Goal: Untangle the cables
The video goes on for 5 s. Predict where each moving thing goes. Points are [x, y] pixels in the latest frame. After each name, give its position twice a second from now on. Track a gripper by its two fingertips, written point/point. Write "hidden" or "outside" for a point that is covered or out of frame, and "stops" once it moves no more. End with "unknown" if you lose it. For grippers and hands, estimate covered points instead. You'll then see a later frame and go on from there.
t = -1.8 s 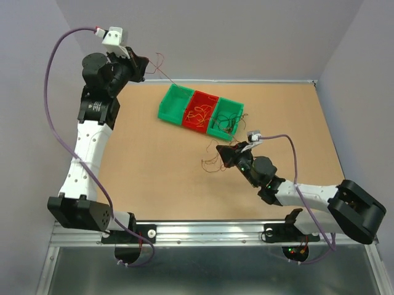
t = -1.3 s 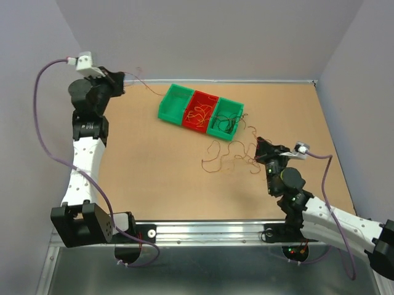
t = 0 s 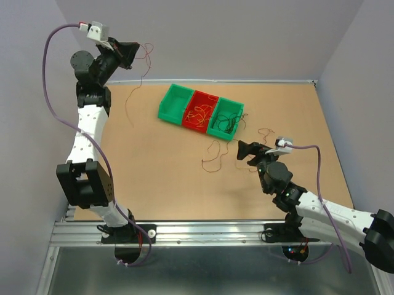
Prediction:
thin red cable: [140, 74] [155, 75] [169, 86] hidden hidden [179, 109] hidden [177, 107] stops
thin red cable: [216, 155] [216, 155] [216, 155] [216, 155] [216, 155] [216, 155] [216, 155] [216, 155] [216, 155] [217, 155] [211, 142]
thin red cable: [260, 147] [260, 147] [260, 147] [260, 147] [260, 147] [260, 147] hidden [251, 154] [251, 154] [251, 154] [250, 145]
robot's left gripper: [138, 44]/[138, 44] [148, 56]/[148, 56] [161, 61]/[161, 61] [168, 106]/[168, 106] [171, 111]/[176, 113] [168, 98]/[175, 101] [194, 122]/[203, 132] [208, 133]/[217, 149] [212, 141]/[221, 156] [220, 150]/[226, 162] [217, 153]/[217, 153]
robot's right gripper: [240, 140]/[259, 143] [239, 141]/[258, 143] [238, 141]/[257, 143] [238, 141]/[257, 143] [236, 142]/[255, 143] [234, 141]/[253, 143] [234, 133]/[254, 138] [242, 128]/[260, 134] [244, 126]/[262, 133] stops

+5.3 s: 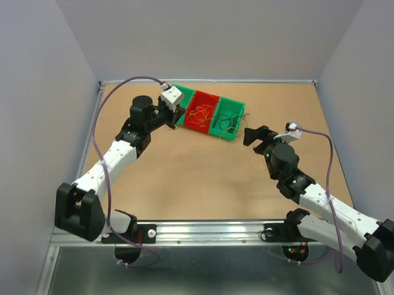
thin red cable: [200, 124] [200, 123] [196, 121] [180, 114] [159, 104] [157, 84] [154, 97] [158, 96] [179, 95] hidden [182, 114]
thin red cable: [249, 130] [254, 130] [257, 132] stops
thin yellow cable: [256, 157] [249, 155] [246, 158] [254, 155] [265, 154] [269, 156] [270, 163] [268, 166] stops
robot's left gripper: [187, 111]/[187, 111] [187, 109]/[187, 109] [188, 111]/[188, 111] [177, 107]/[177, 107] [158, 100]/[158, 100] [145, 96]/[145, 96] [153, 97]/[153, 97] [159, 94]/[159, 94] [180, 94]/[180, 94] [183, 114]/[185, 115] [170, 109]/[183, 116]
robot's right gripper: [247, 128]/[264, 134] [231, 142]/[249, 144] [231, 139]/[231, 139] [271, 135]/[271, 135] [286, 134]/[286, 134] [292, 137]/[292, 137] [279, 131]/[292, 146] [274, 133]/[288, 146] [272, 133]/[286, 146] [268, 134]/[282, 146] [264, 135]/[279, 147]

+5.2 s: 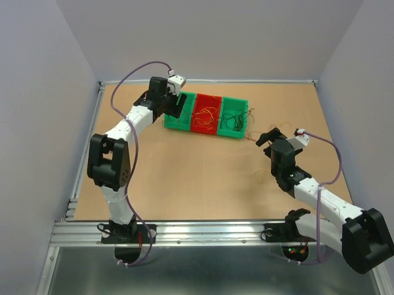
thin red cable: [259, 133] [258, 134] [256, 135] [250, 135] [243, 137] [236, 140] [233, 140] [228, 138] [225, 135] [223, 133] [191, 111]
thin yellow cable: [268, 166] [268, 166] [267, 166] [262, 166] [259, 166] [257, 167] [253, 169] [250, 170] [245, 168] [245, 166] [261, 154]
robot's left gripper: [168, 104]/[181, 111] [146, 82]/[170, 90] [158, 98]/[178, 105] [183, 104]/[200, 117] [208, 122]/[219, 141] [225, 130]/[233, 148] [236, 147]/[236, 147] [226, 143]/[226, 143] [222, 142]/[222, 142] [221, 143]/[221, 143] [181, 107]/[181, 107]
robot's right gripper: [264, 134]/[279, 146] [263, 128]/[277, 140] [253, 127]/[265, 141] [246, 129]/[246, 129] [238, 129]/[238, 129] [230, 133]/[230, 133] [229, 132]/[236, 133] [236, 131]/[254, 135] [240, 135]/[252, 137] [237, 138]/[237, 138] [280, 126]/[280, 126]

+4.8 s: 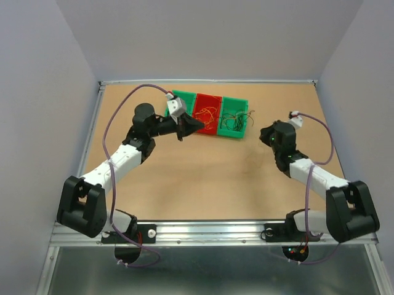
thin red cable: [200, 120] [177, 98] [179, 112] hidden [179, 117] hidden [179, 117] stops
thin yellow cable: [255, 154] [268, 155] [267, 156] [263, 157] [263, 157] [259, 155] [241, 153] [232, 160] [229, 164] [231, 166] [235, 168]
robot's left gripper: [205, 125]/[205, 125] [177, 104]/[177, 104] [183, 110]/[183, 110] [183, 124]/[186, 126] [178, 110]/[187, 115] [179, 114]/[194, 125] [204, 124]/[213, 145] [221, 136]/[226, 158] [231, 154]/[231, 154] [228, 162]/[228, 162] [225, 156]/[225, 156]
robot's right gripper: [262, 129]/[262, 129] [284, 126]/[284, 126] [279, 128]/[279, 128] [275, 130]/[275, 130] [274, 130]/[274, 130] [264, 128]/[264, 128] [238, 131]/[238, 131] [221, 142]/[221, 142] [223, 139]/[224, 137] [237, 130]/[237, 130] [219, 142]/[226, 134]

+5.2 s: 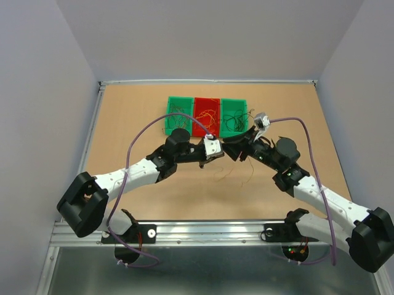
thin yellow cable: [237, 169] [229, 163] [221, 158] [210, 149] [217, 145] [216, 149] [213, 151] [208, 142] [222, 144] [232, 144] [233, 143]
robot's left gripper: [224, 154]/[224, 154] [220, 146]/[220, 146] [209, 137]/[209, 137] [207, 129]/[207, 129] [211, 134]/[211, 134] [216, 138]/[216, 138] [212, 131]/[212, 131] [200, 121]/[200, 121] [213, 128]/[213, 128] [224, 134]/[224, 134] [226, 143]/[226, 143]
robot's right gripper: [218, 144]/[222, 140] [225, 136]/[225, 136] [212, 134]/[212, 134] [212, 137]/[224, 132] [208, 148]/[219, 136] [195, 163]/[205, 147] [199, 151]/[200, 151] [198, 152]/[198, 152] [223, 145]/[223, 145] [243, 138]/[243, 138] [240, 130]/[240, 130]

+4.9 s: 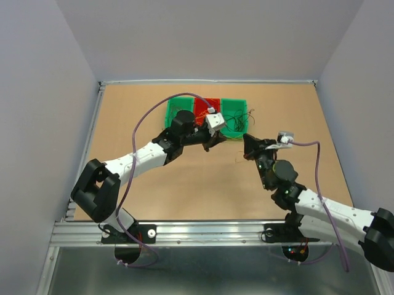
thin yellow cable: [234, 143] [229, 144] [206, 123] [206, 122] [207, 125] [211, 126] stops
robot's left gripper: [226, 138]/[226, 138] [221, 140]/[221, 140] [193, 113]/[193, 113] [194, 107]/[199, 112] [175, 106]/[183, 110] [177, 105]/[185, 110] [176, 105]/[185, 110] [177, 106]/[186, 112] [177, 111]/[186, 118] [148, 113]/[169, 127] [148, 132]/[168, 147]
robot's right gripper: [245, 132]/[245, 132] [226, 129]/[226, 129] [208, 109]/[208, 109] [201, 105]/[201, 105] [206, 118]/[206, 118] [207, 116]/[214, 117] [202, 106]/[219, 107] [216, 120]/[232, 121] [225, 130]/[244, 130] [259, 120]/[277, 119] [263, 119]/[282, 119]

